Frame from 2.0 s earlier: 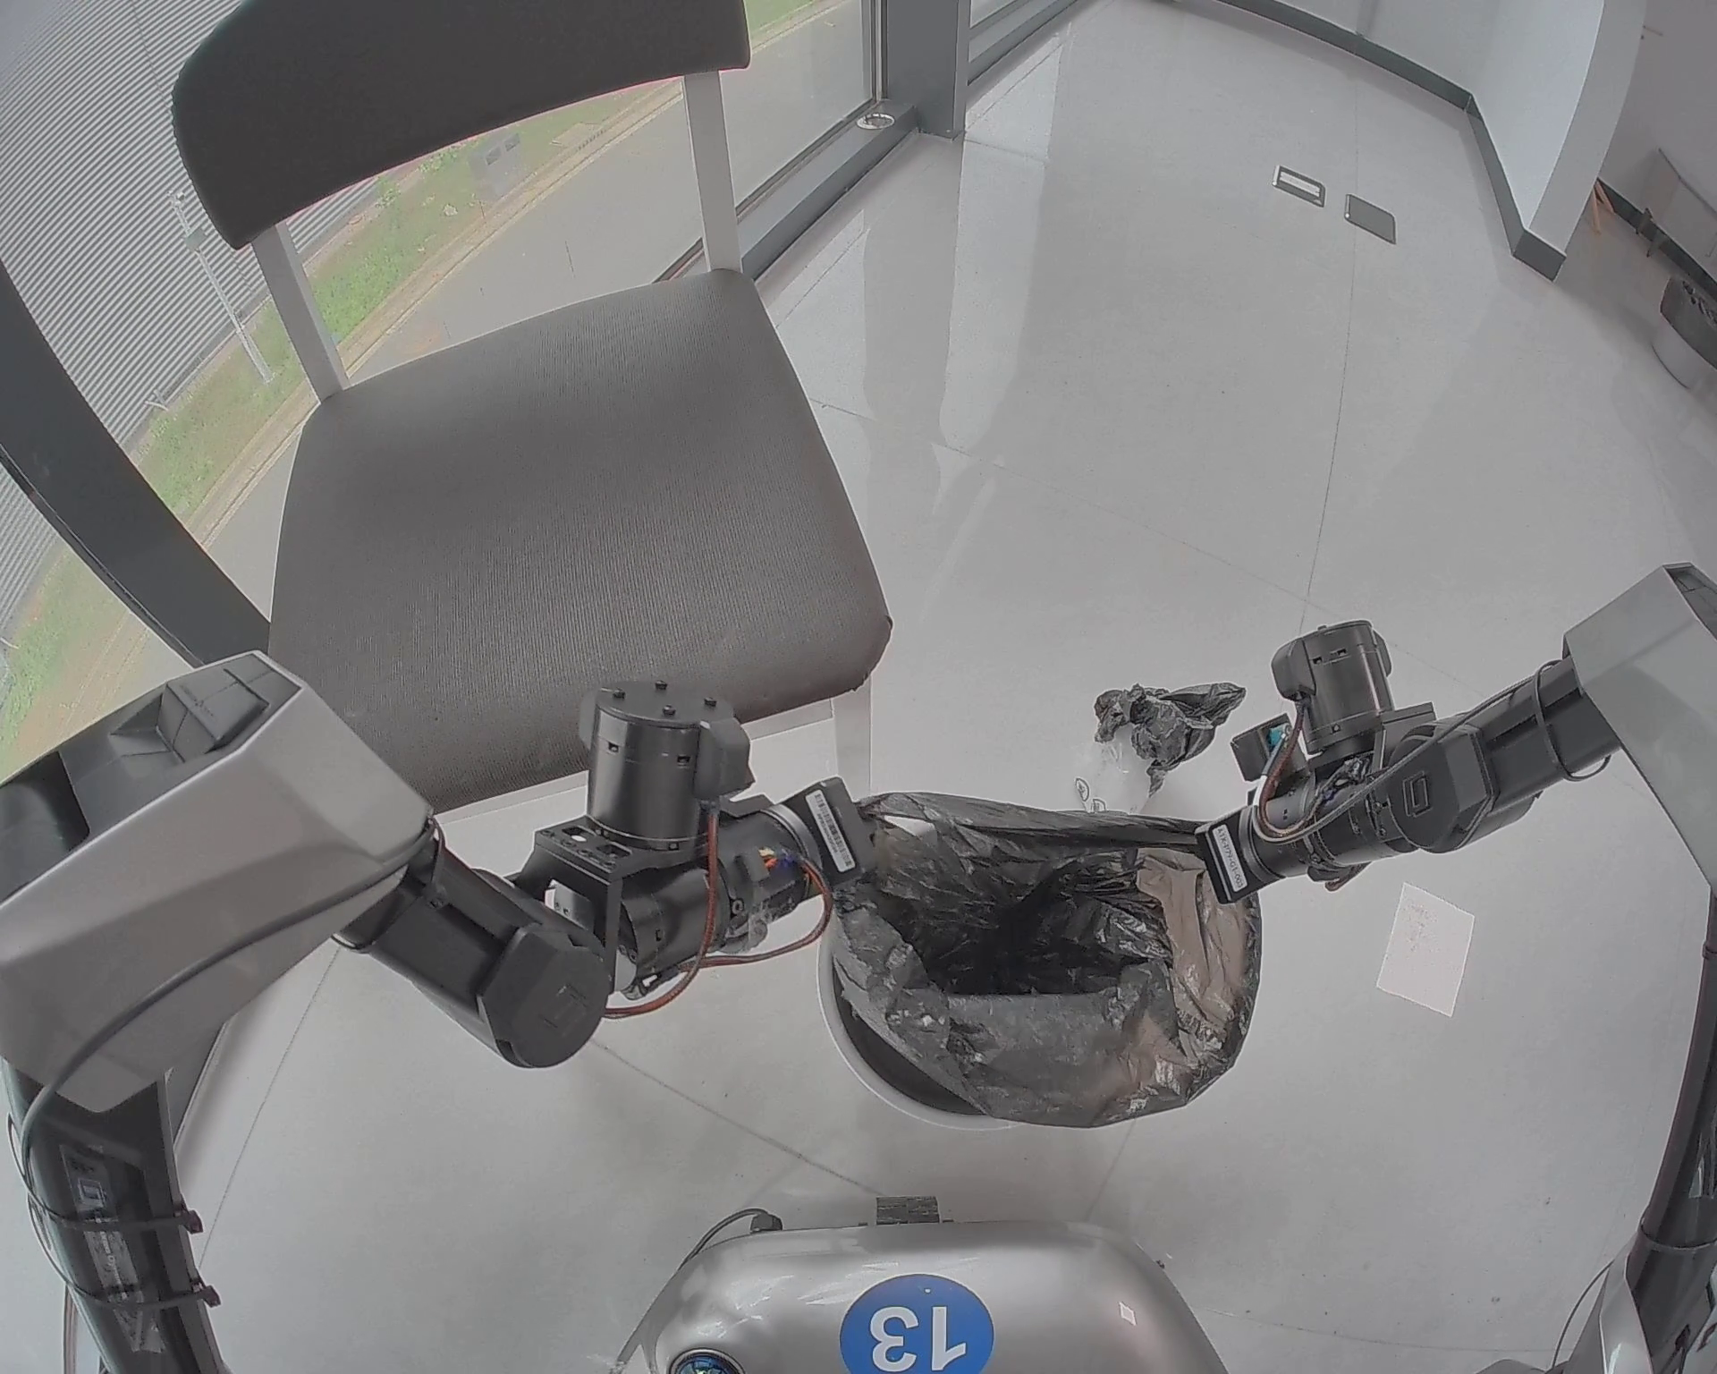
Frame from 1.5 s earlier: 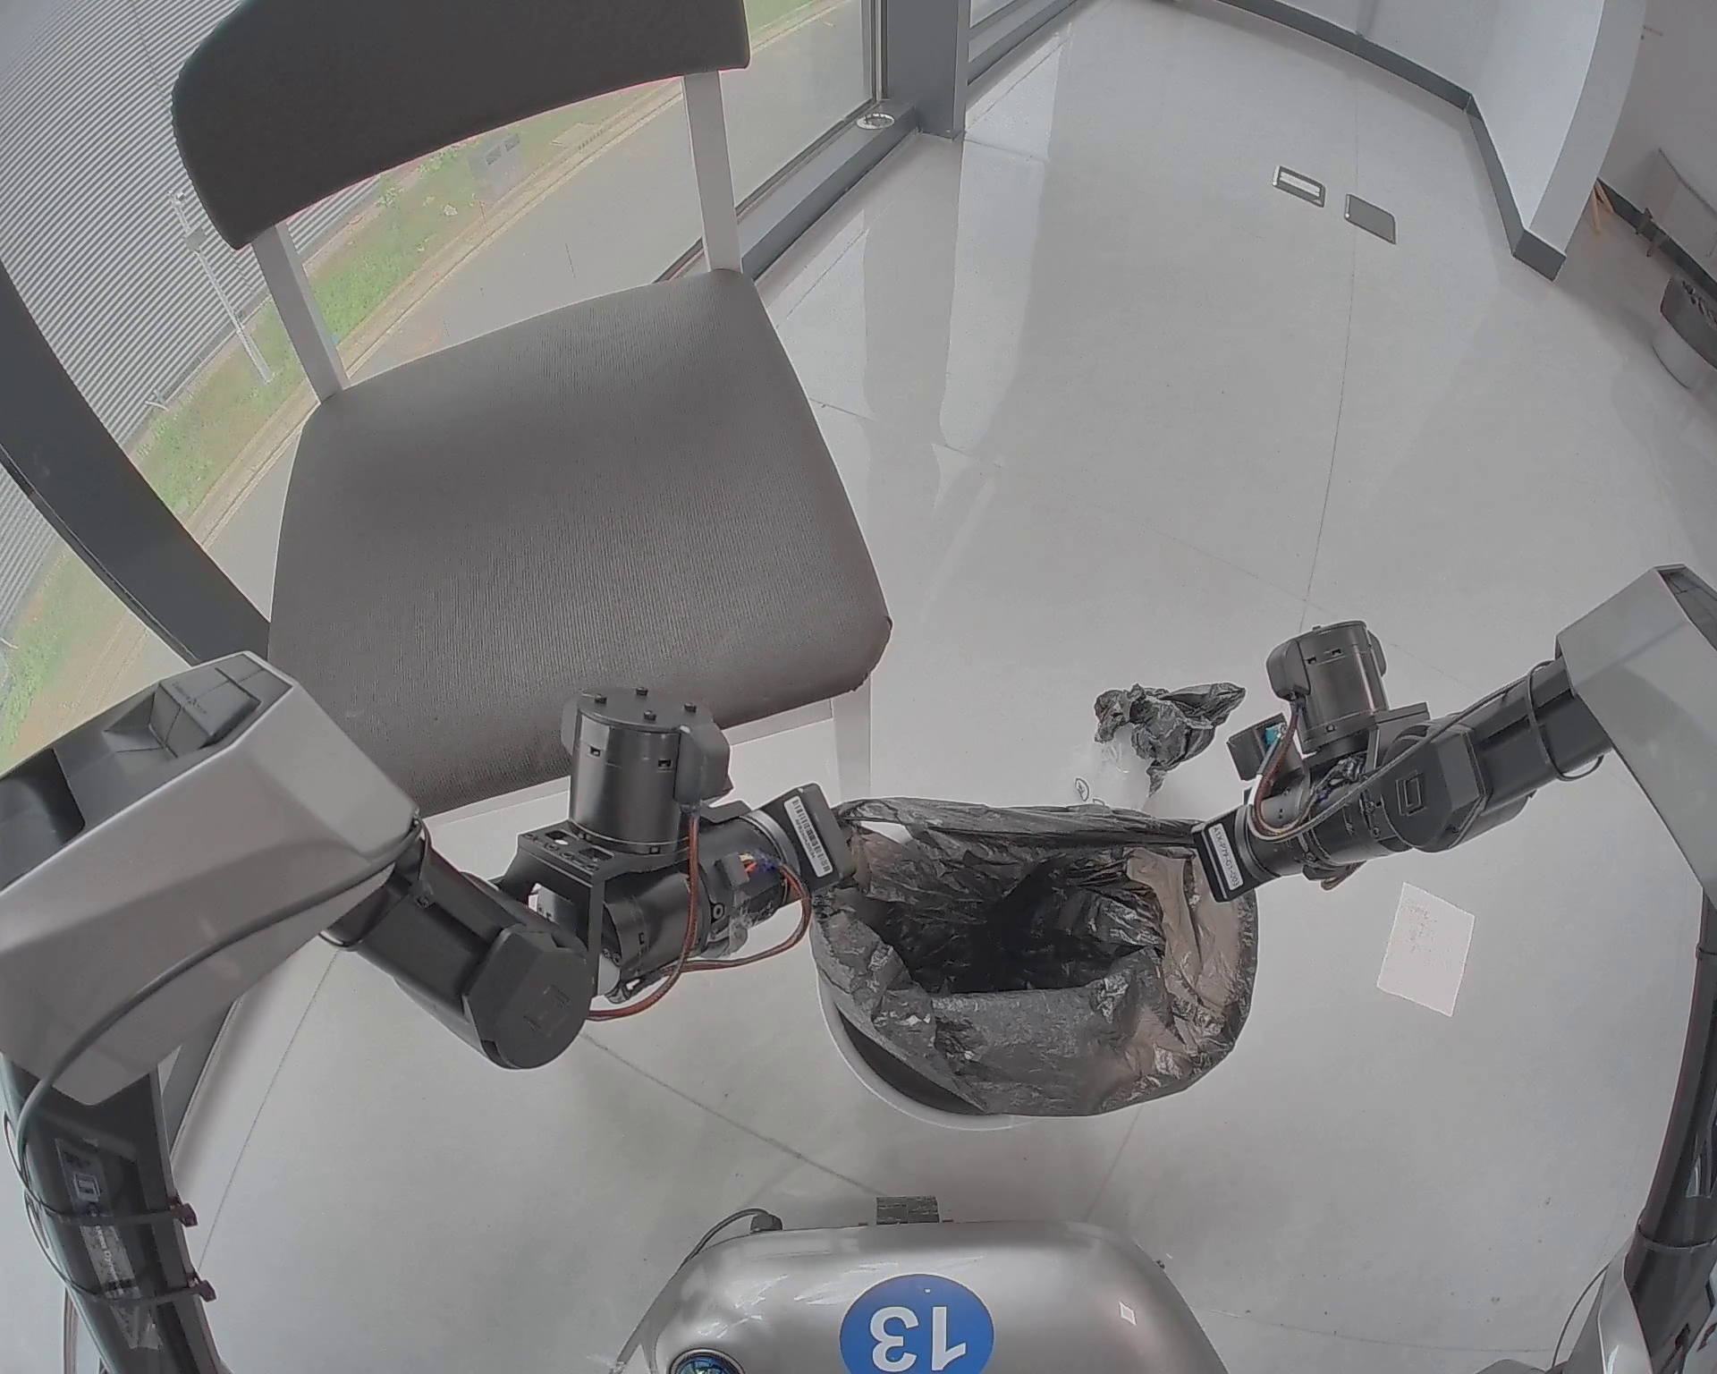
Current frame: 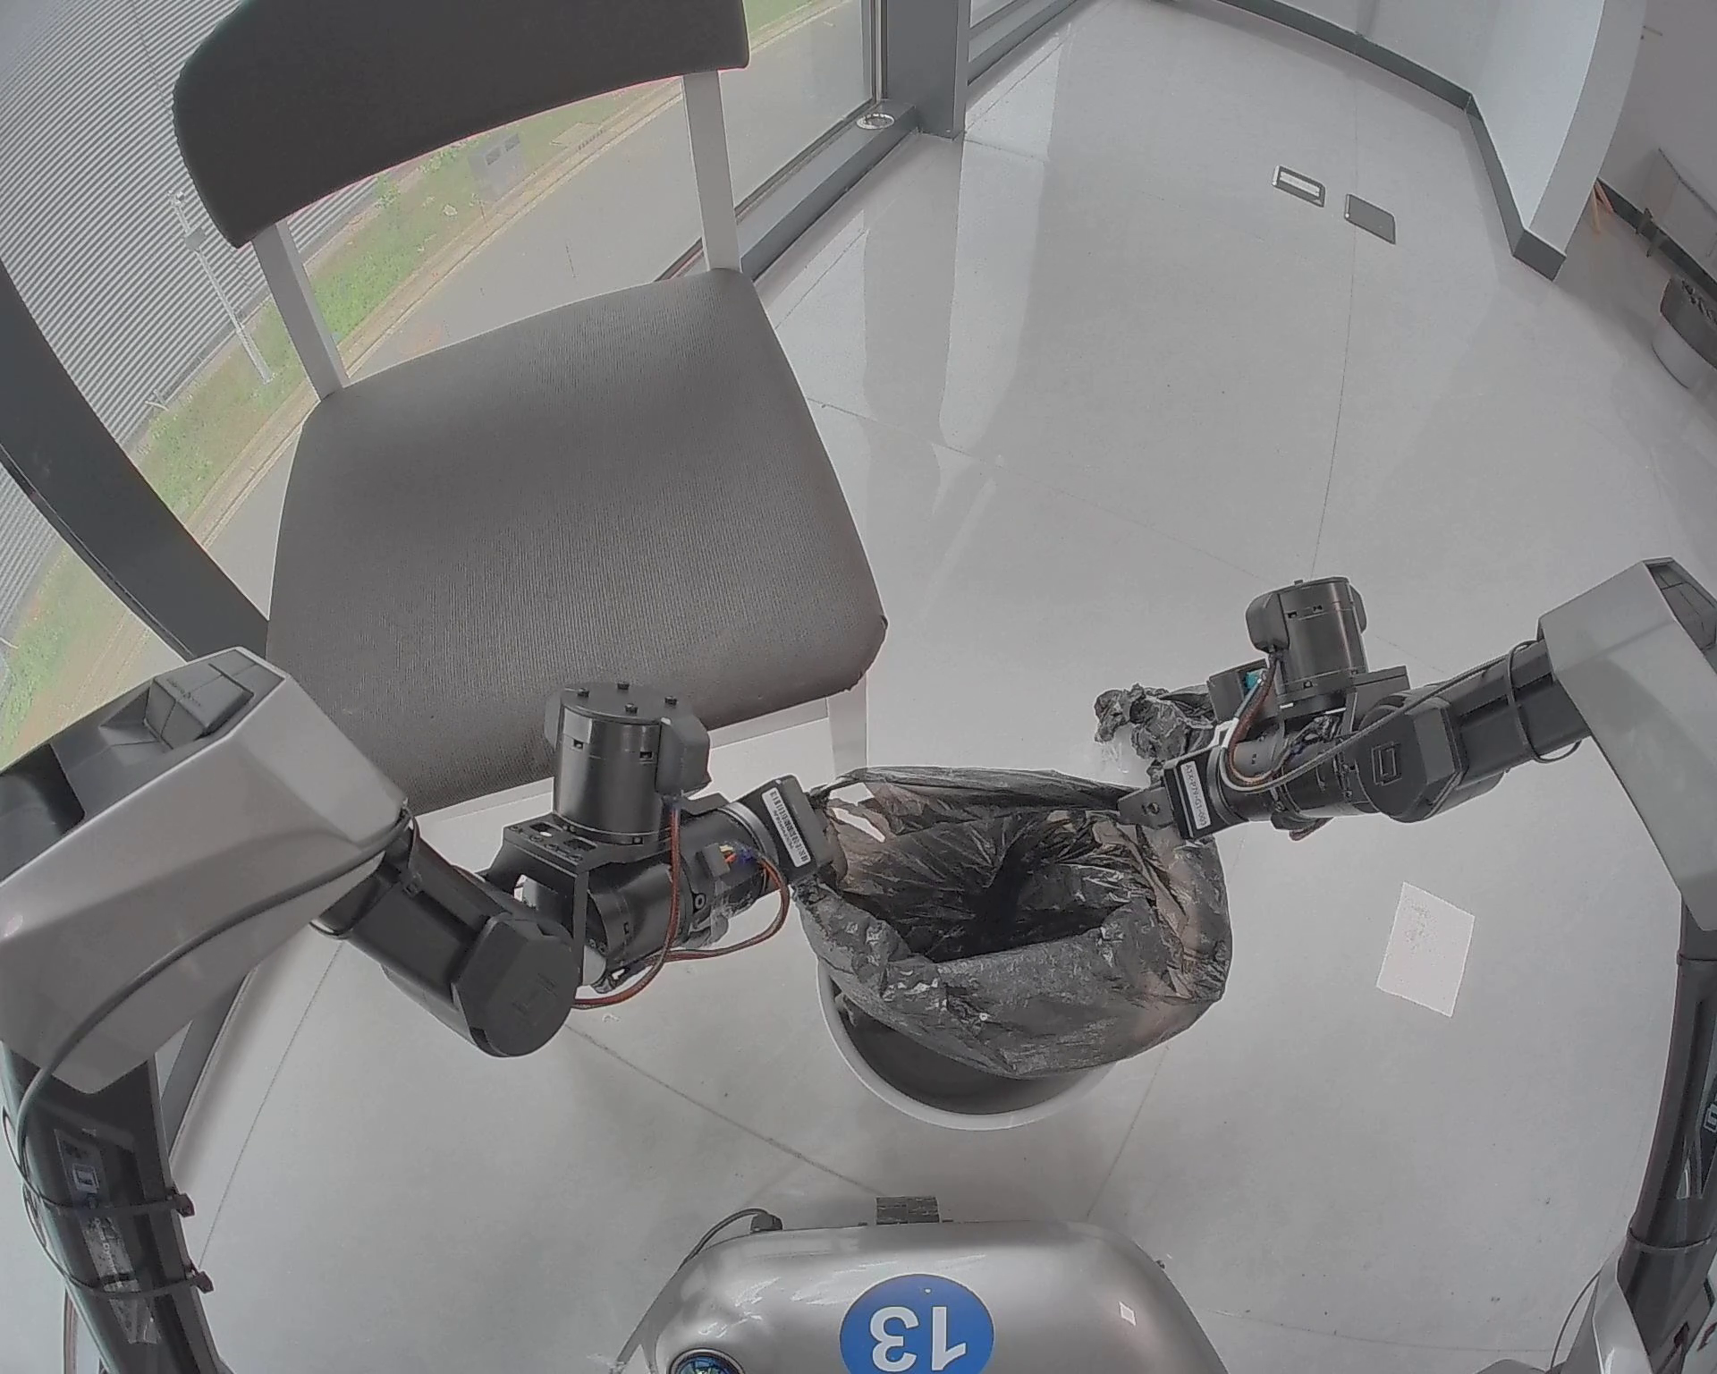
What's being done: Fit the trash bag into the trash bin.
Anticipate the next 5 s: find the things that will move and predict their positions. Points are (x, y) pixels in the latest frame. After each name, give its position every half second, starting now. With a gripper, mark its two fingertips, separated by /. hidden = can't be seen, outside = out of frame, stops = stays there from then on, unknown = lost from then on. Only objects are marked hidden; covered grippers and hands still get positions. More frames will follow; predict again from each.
large black trash bag: (1017, 918) (1009, 937) (1003, 937) (985, 955) stops
robot's left gripper: (819, 817)/(824, 814) (796, 872)/(801, 870) (771, 871)/(792, 866) (718, 873)/(834, 840) (673, 856)/(805, 849) (546, 871)/(688, 895) (540, 851)/(692, 894) (620, 733)/(787, 723) (707, 547)/(877, 390) (765, 776)/(954, 769) (794, 800)/(992, 801)
robot's right gripper: (1127, 808)/(1232, 773) (1102, 793)/(1212, 752) (1092, 795)/(1204, 750) (1096, 806)/(1209, 760) (1128, 882)/(1240, 826) (1192, 983)/(1304, 911) (1232, 1021)/(1344, 946) (1253, 1025)/(1365, 952) (1249, 991)/(1362, 919) (1234, 979)/(1349, 904) (1235, 980)/(1350, 900)

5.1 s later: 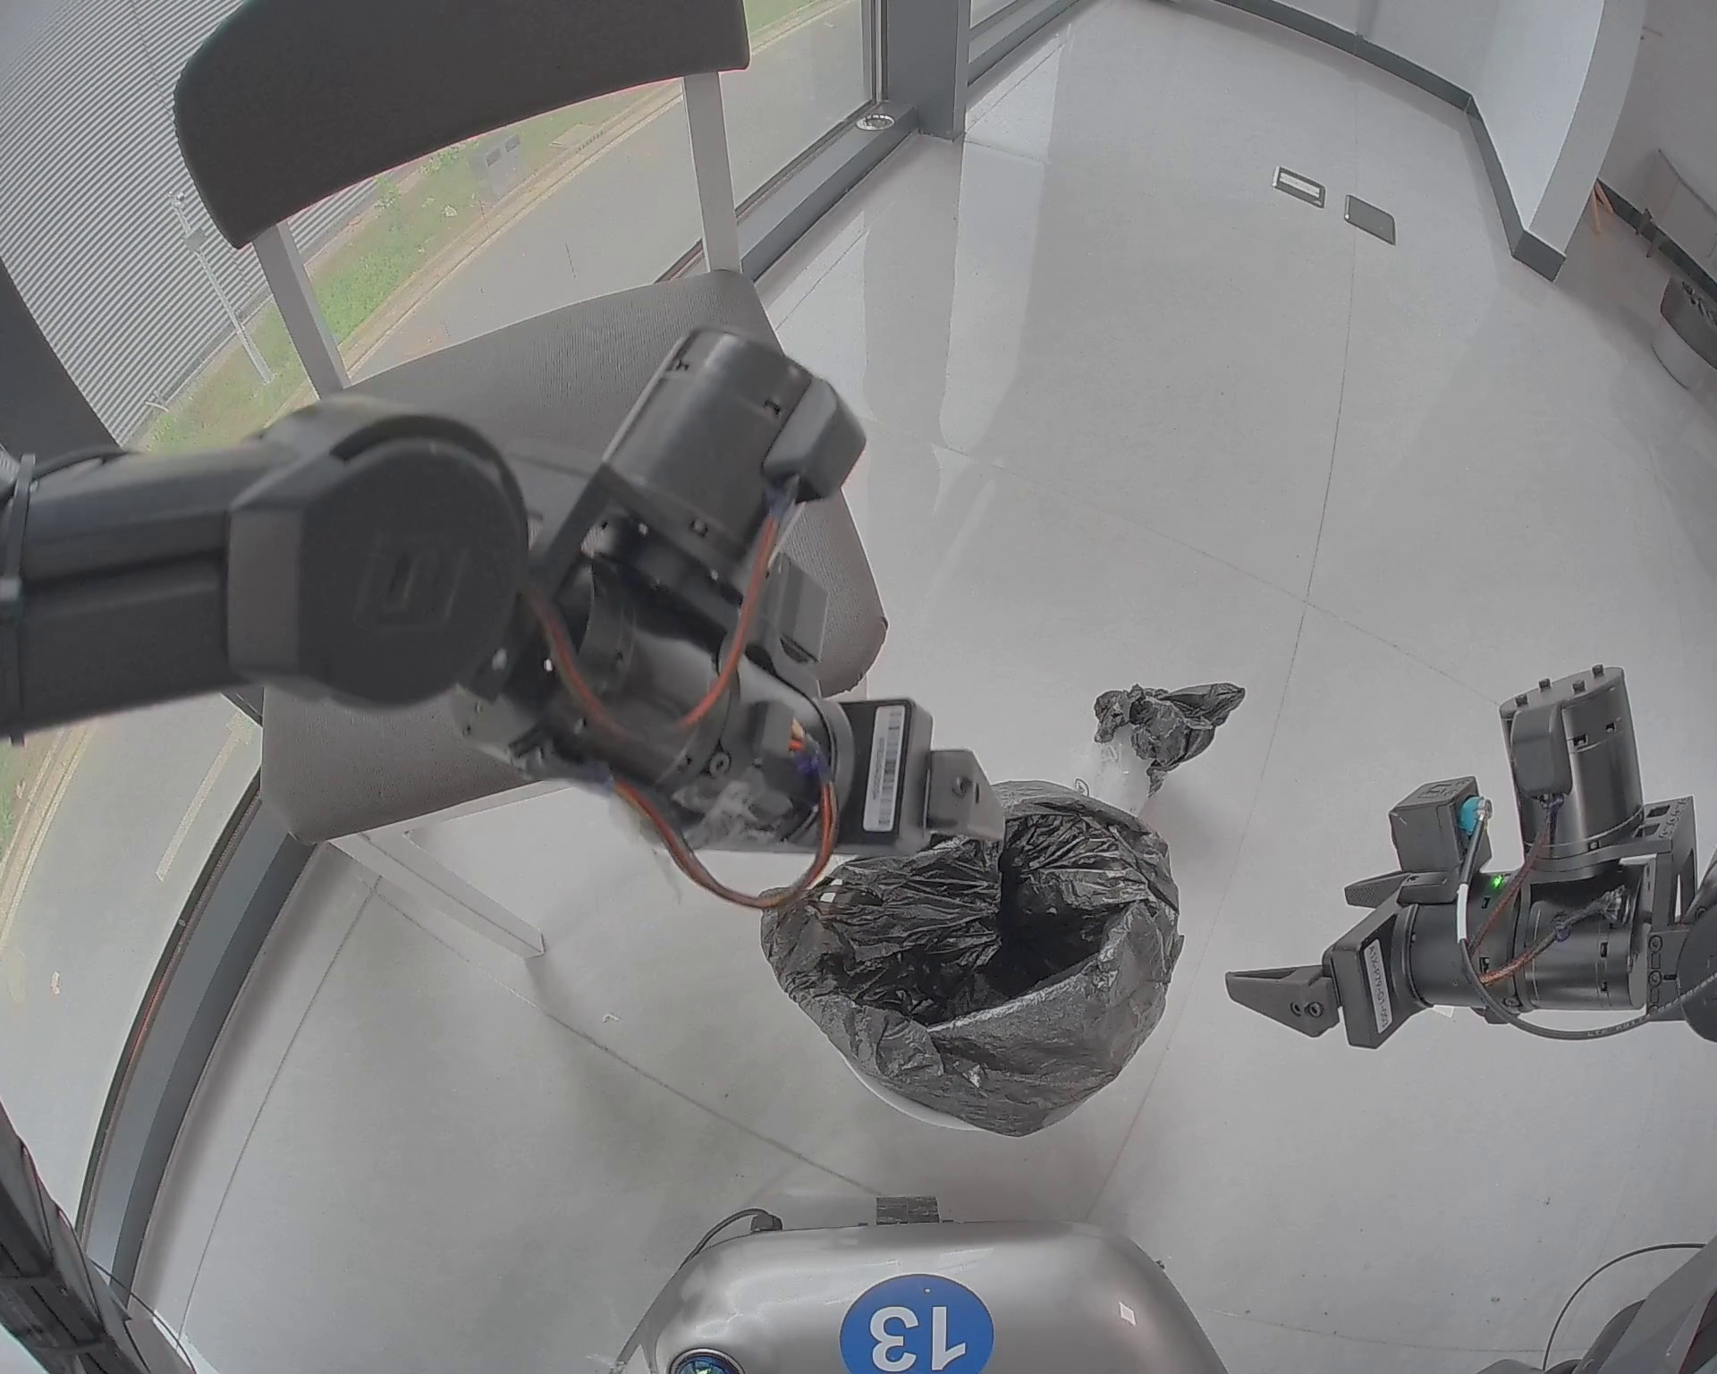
robot's left gripper: (802, 825)/(997, 830) (772, 976)/(941, 998) (825, 952)/(977, 980) (837, 961)/(976, 997) (787, 964)/(923, 1012) (785, 932)/(928, 982) (862, 944)/(989, 996) (768, 982)/(901, 1038) (742, 1003)/(909, 1023) (837, 1034)/(1003, 1064) (862, 1033)/(999, 1106)
robot's right gripper: (1236, 982)/(1351, 901) (1229, 987)/(1343, 905) (1203, 982)/(1316, 898) (1161, 987)/(1276, 898) stops

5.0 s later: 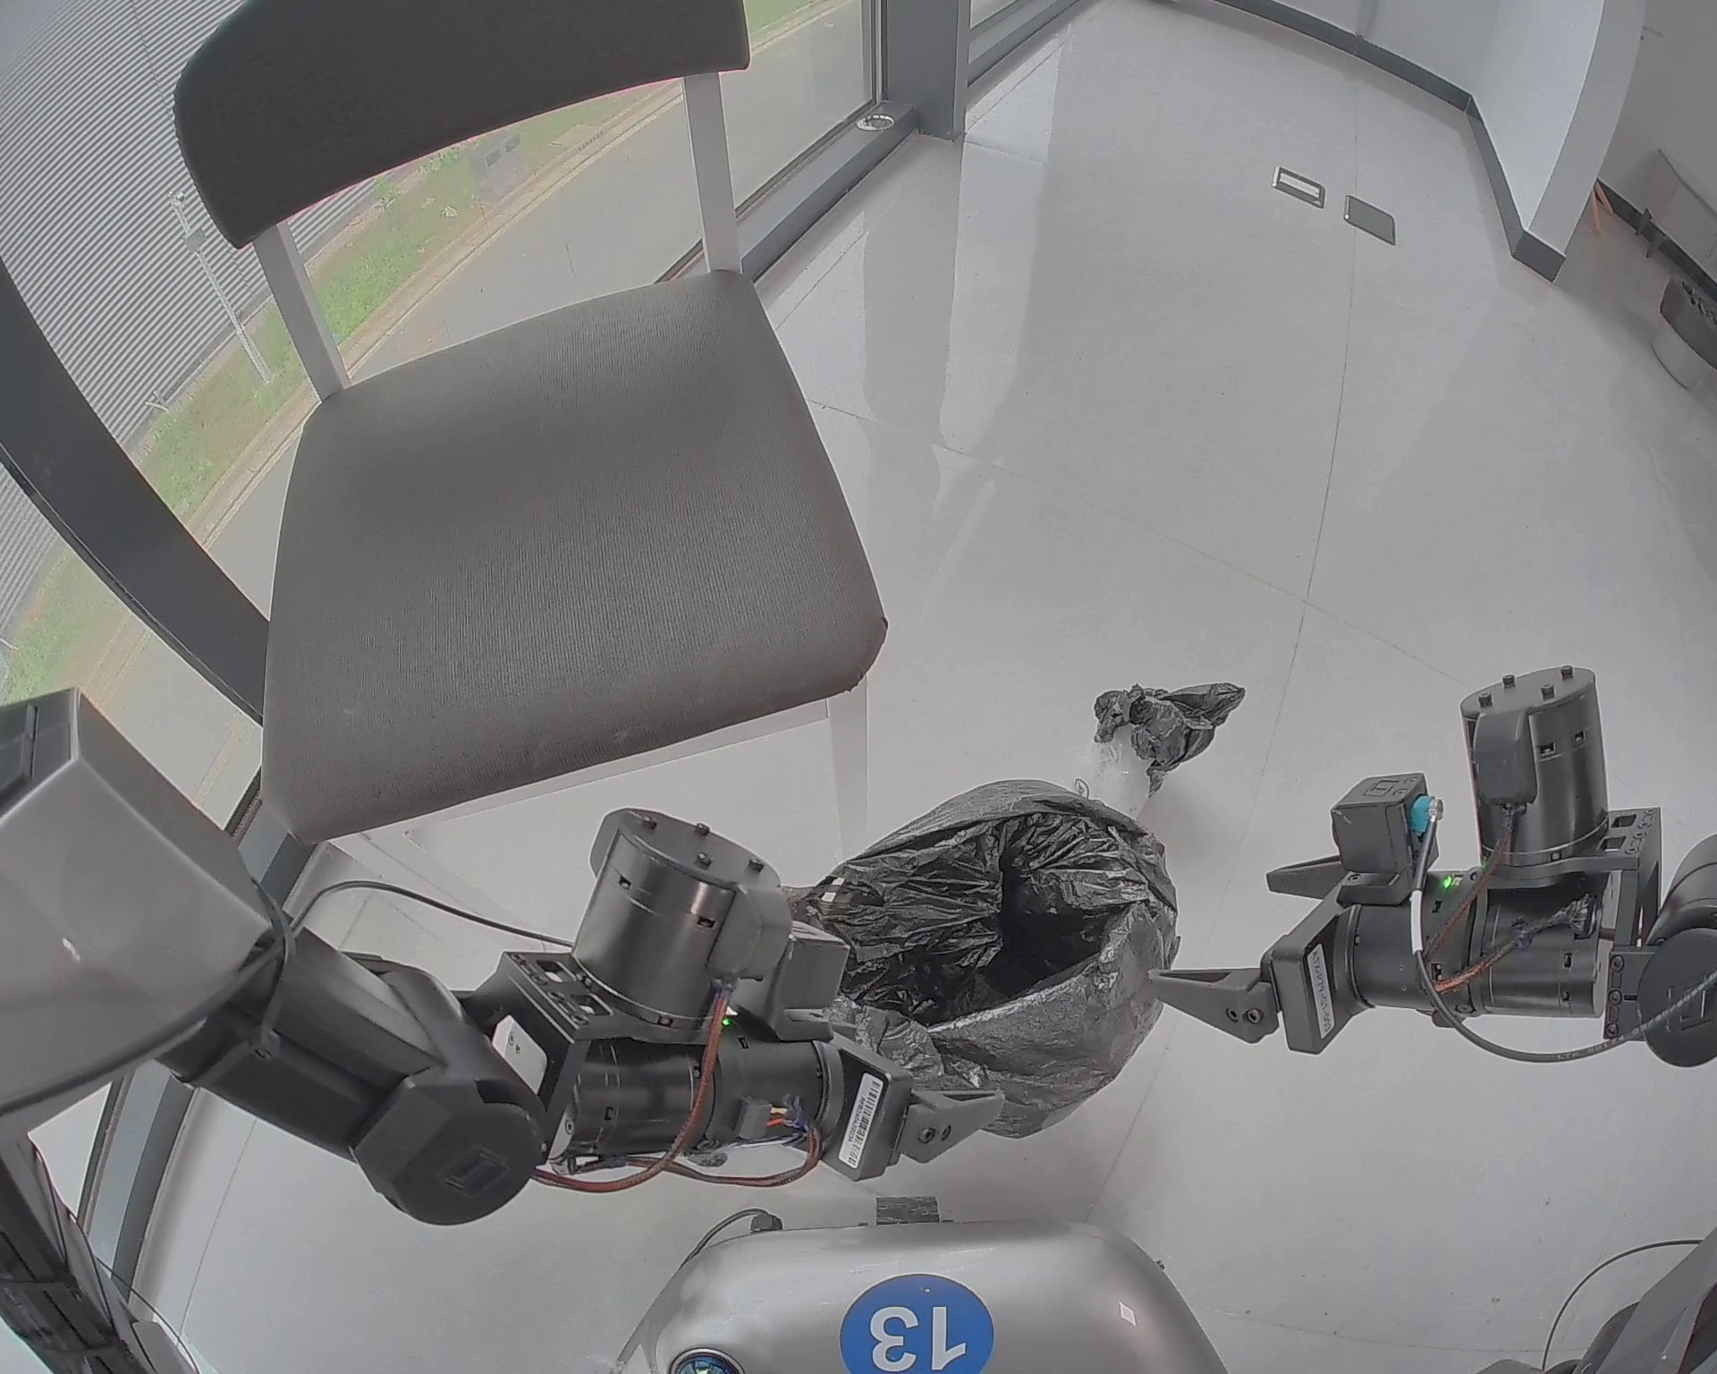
robot's left gripper: (862, 1033)/(999, 1106) (903, 1031)/(1031, 1117) (931, 1066)/(1040, 1174) (870, 1037)/(998, 1125) (858, 1022)/(1027, 1059) (900, 1060)/(1061, 1099) (902, 1027)/(1056, 1063) (975, 1025)/(1128, 1057) (962, 1040)/(1108, 1074) (871, 1062)/(1013, 1104) (791, 1045)/(933, 1092)
robot's right gripper: (1159, 980)/(1272, 889) (1172, 986)/(1285, 891) (1179, 989)/(1290, 890) (1179, 985)/(1290, 887) (1182, 972)/(1295, 874) (1194, 959)/(1305, 857) (1210, 961)/(1321, 857) (1219, 959)/(1330, 854) stops

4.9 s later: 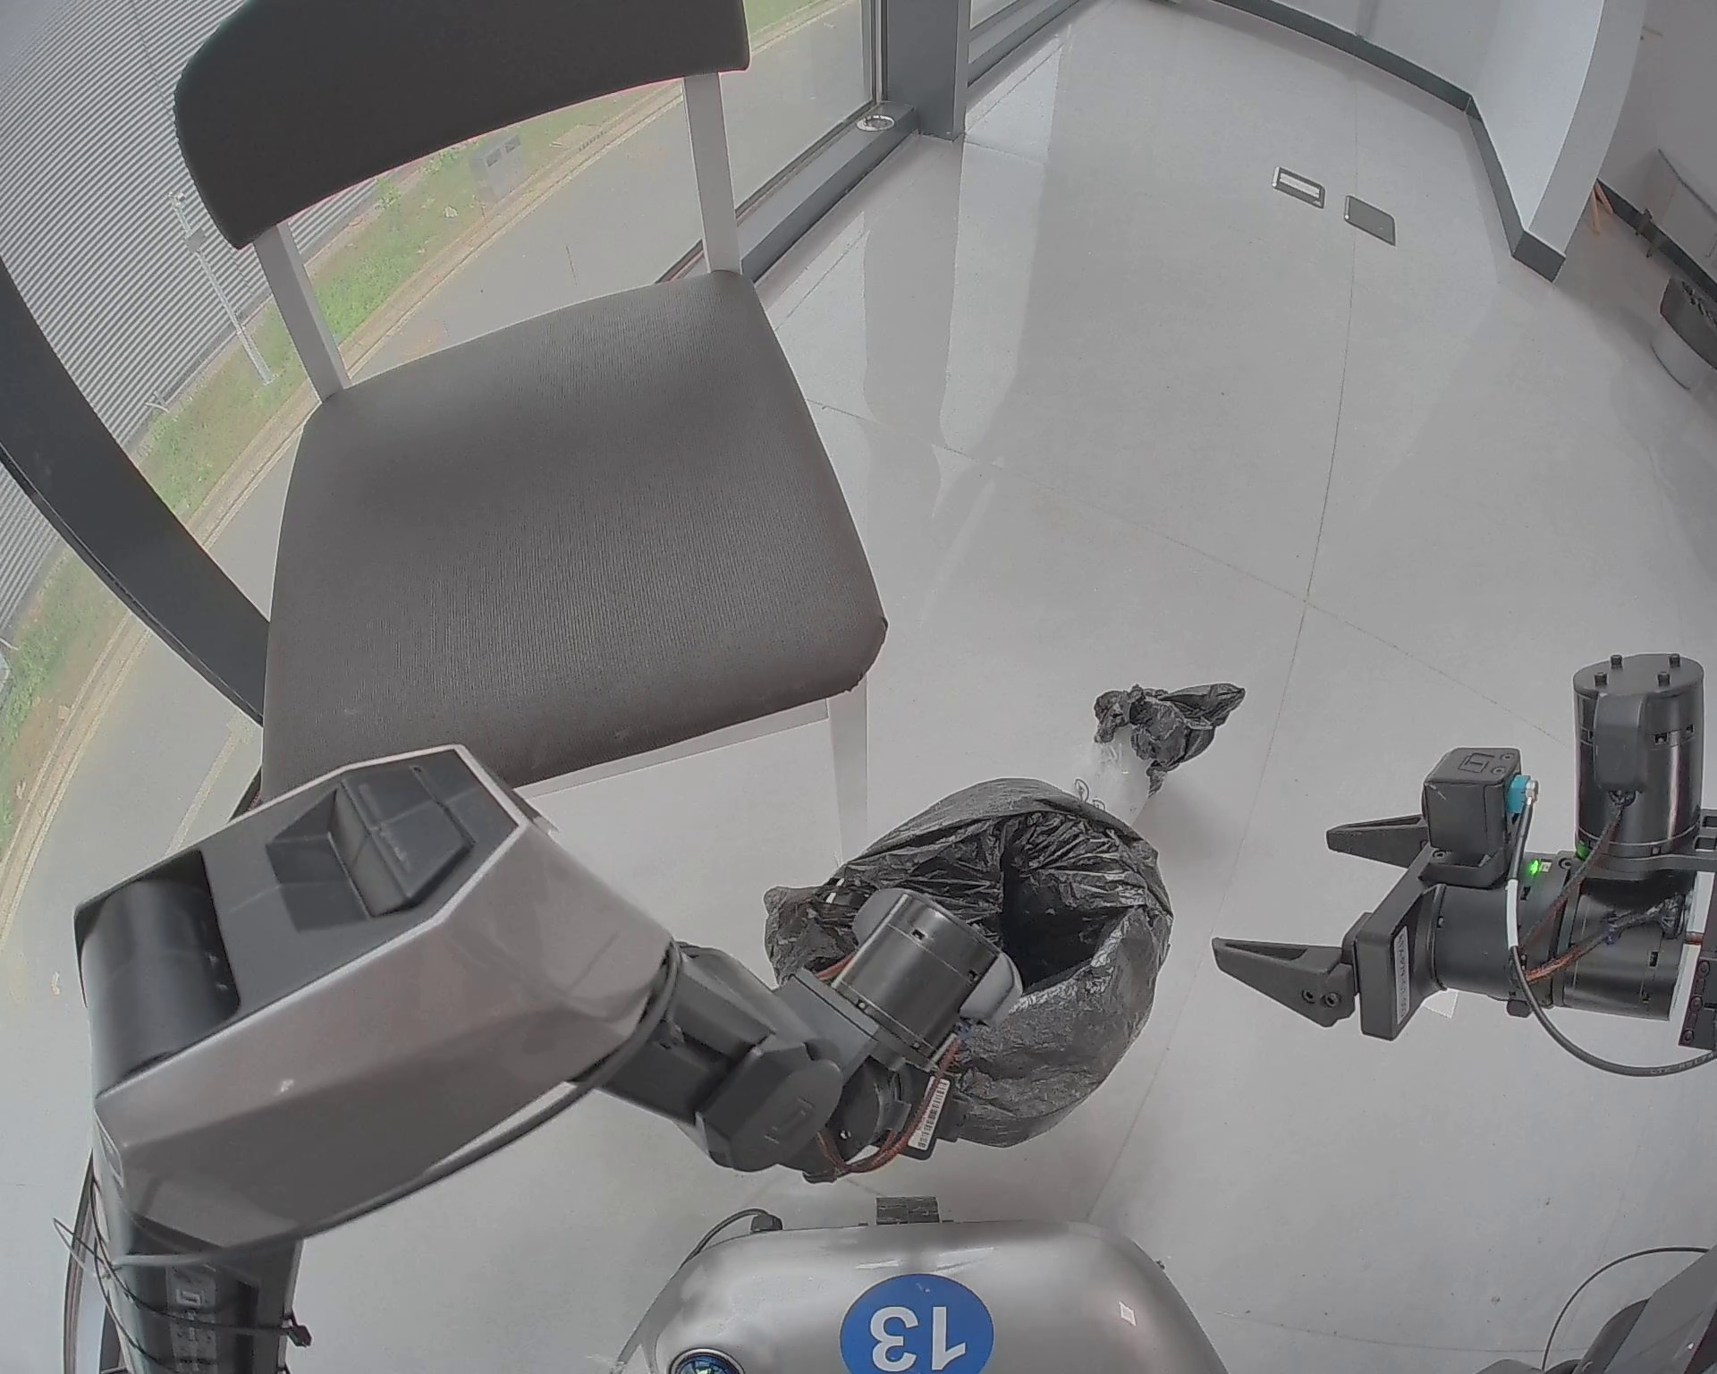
robot's left gripper: (804, 1057)/(945, 1104) (851, 999)/(1000, 1039) (897, 1002)/(1036, 1037) (790, 1071)/(927, 1118) (834, 993)/(983, 1034) (933, 974)/(1082, 985) (970, 1056)/(1114, 1057) (1002, 1119)/(1152, 1108) (941, 1136)/(1089, 1129) (906, 1022)/(1082, 1020) (755, 848)/(933, 888)
robot's right gripper: (1222, 949)/(1332, 848) (1218, 948)/(1329, 847) (1219, 958)/(1329, 856) (1213, 950)/(1323, 849) (1212, 951)/(1322, 851) (1221, 962)/(1330, 863) (1229, 971)/(1338, 872) (1236, 967)/(1344, 870) (1246, 966)/(1355, 872) (1283, 981)/(1391, 892) (1344, 984)/(1449, 907)

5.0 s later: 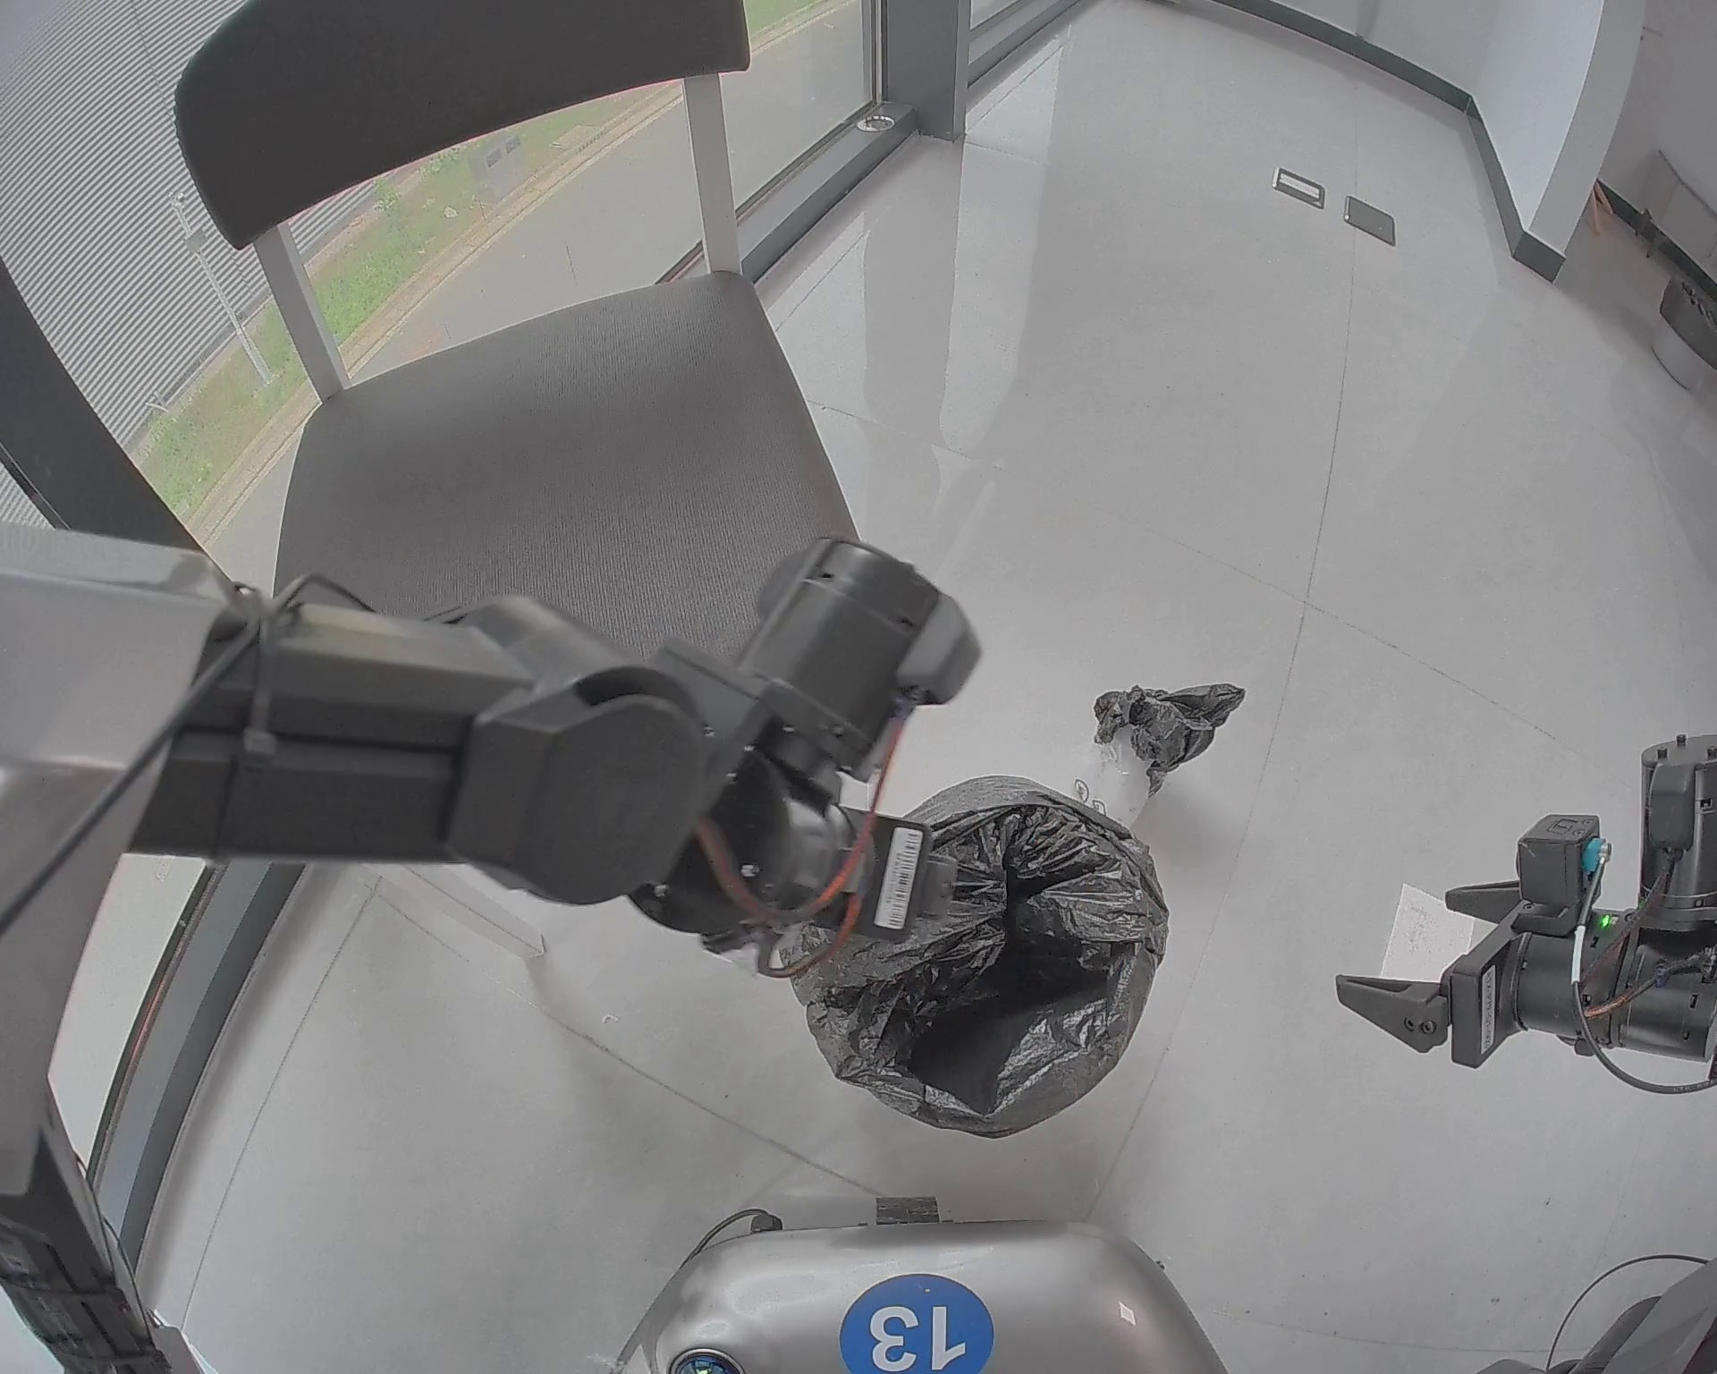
gray chair: (537, 443) (510, 440) (479, 446) (476, 475) (475, 480) (475, 480) (480, 472) (487, 462) (491, 443) (485, 485) (483, 483)
robot's left gripper: (755, 848)/(933, 888) (394, 769)/(521, 840) (274, 775)/(396, 840) (300, 847)/(420, 919) (295, 876)/(413, 949) (183, 840)/(303, 904) (229, 815)/(354, 878) (254, 774)/(382, 835) (233, 740)/(361, 793) (205, 798)/(332, 856) (142, 700)/(264, 735)
robot's right gripper: (1344, 984)/(1449, 907) (1433, 913)/(1534, 864) (1482, 863)/(1578, 843) (1477, 874)/(1573, 855) (1479, 873)/(1575, 855) (1483, 832)/(1577, 820) (1457, 803)/(1547, 797) (1400, 732)/(1485, 736) (1298, 679)/(1379, 682) (1259, 729)/(1341, 730) (1260, 710)/(1341, 710)

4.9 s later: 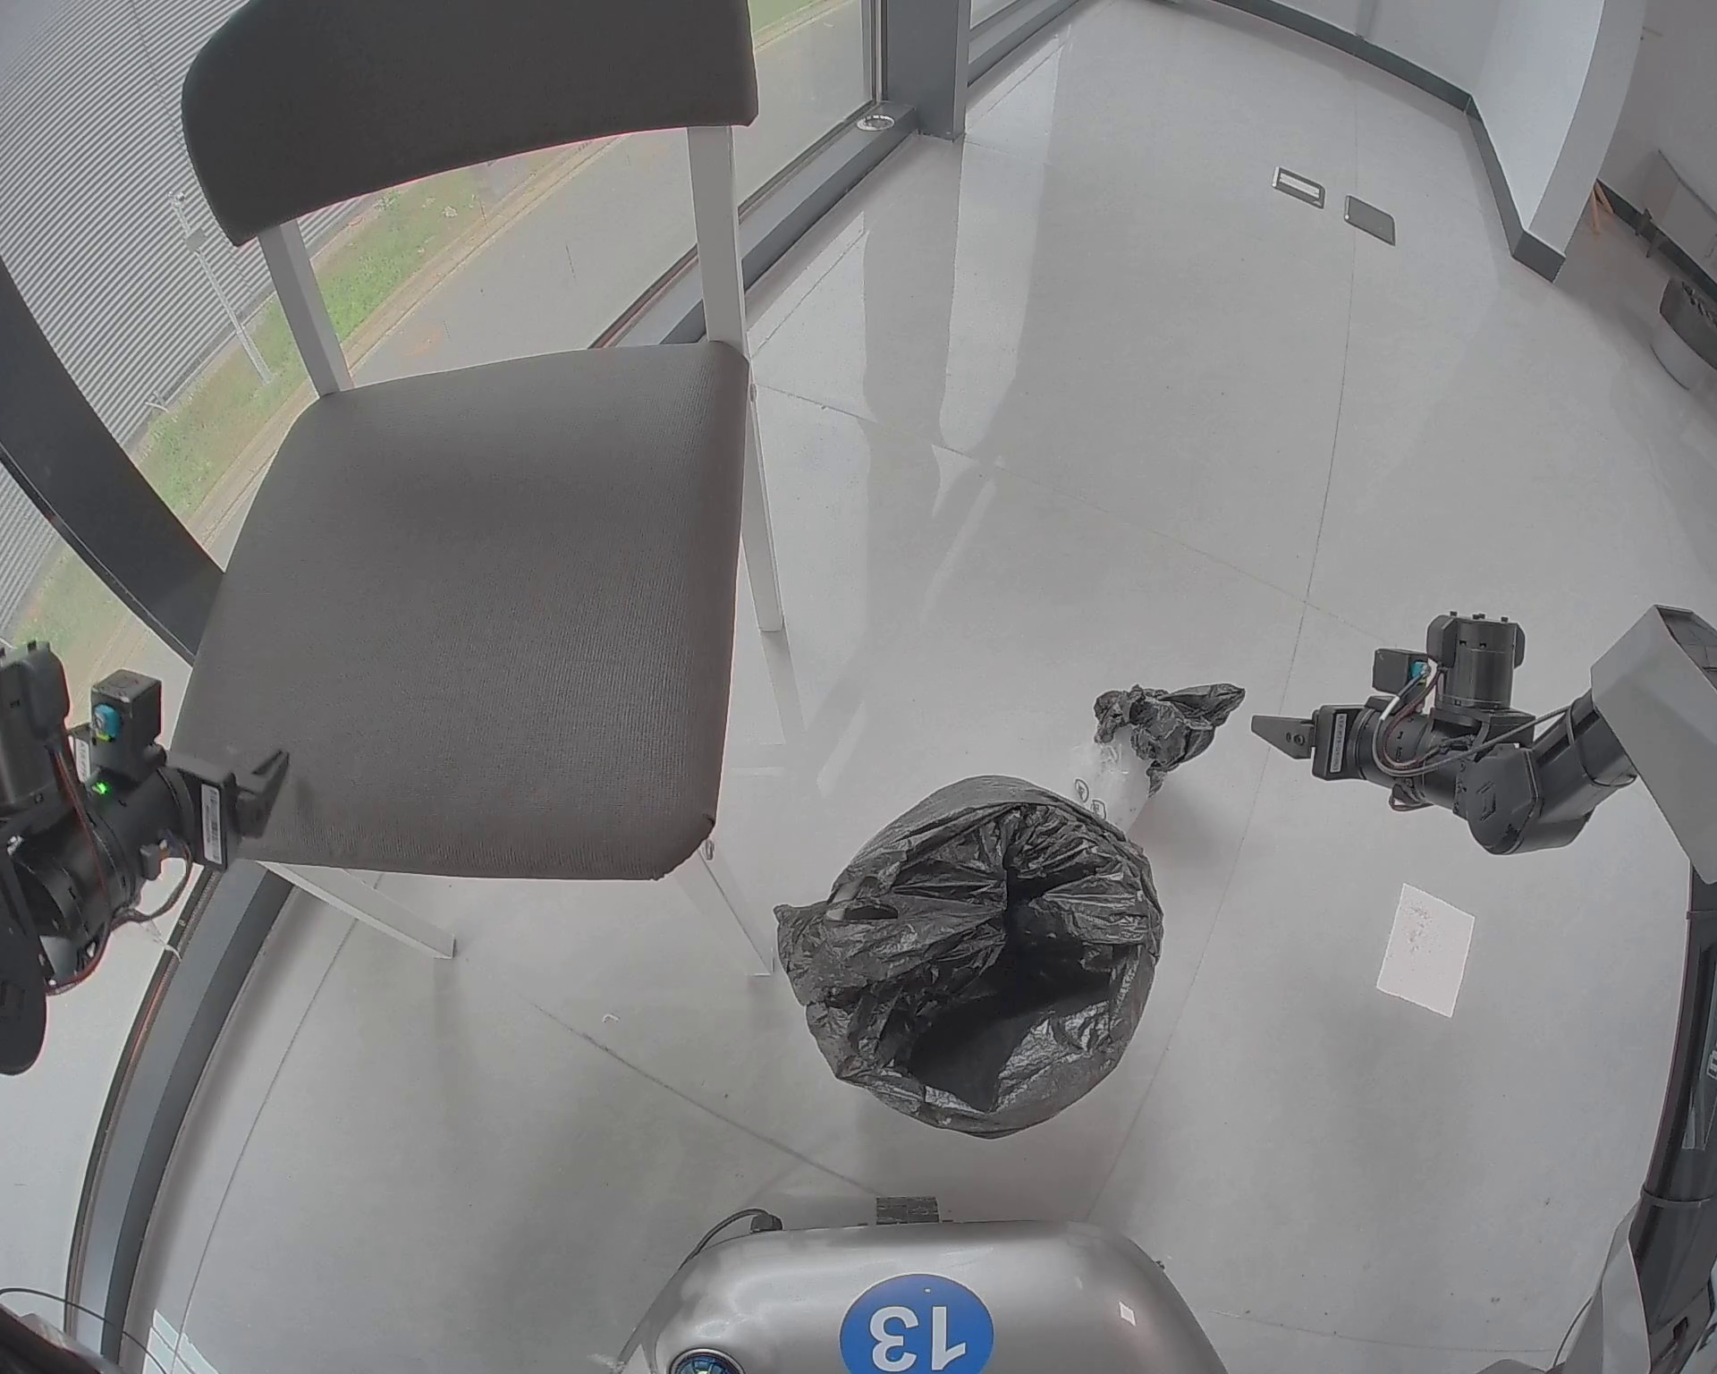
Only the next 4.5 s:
small crumpled black bag: (1151, 741) (1151, 741) (1151, 741) (1151, 741) (1147, 743) (1142, 745) (1159, 741) (1171, 716) (1156, 666) (1140, 617)
robot's left gripper: (159, 715)/(282, 757) (131, 681)/(253, 710) (149, 677)/(272, 708) (163, 681)/(285, 712) (170, 681)/(292, 710) (175, 685)/(296, 716) (183, 698)/(305, 726) (190, 713)/(312, 744) (208, 730)/(331, 765) (215, 735)/(339, 772)
robot's right gripper: (1260, 724)/(1341, 725) (1237, 687)/(1317, 686) (1197, 675)/(1276, 671) (1189, 693)/(1266, 688) (1216, 720)/(1220, 719) (1207, 736)/(1210, 736) (1208, 705)/(1212, 705) (1212, 685)/(1216, 684) (1216, 631)/(1220, 630) (1204, 536)/(1208, 535)

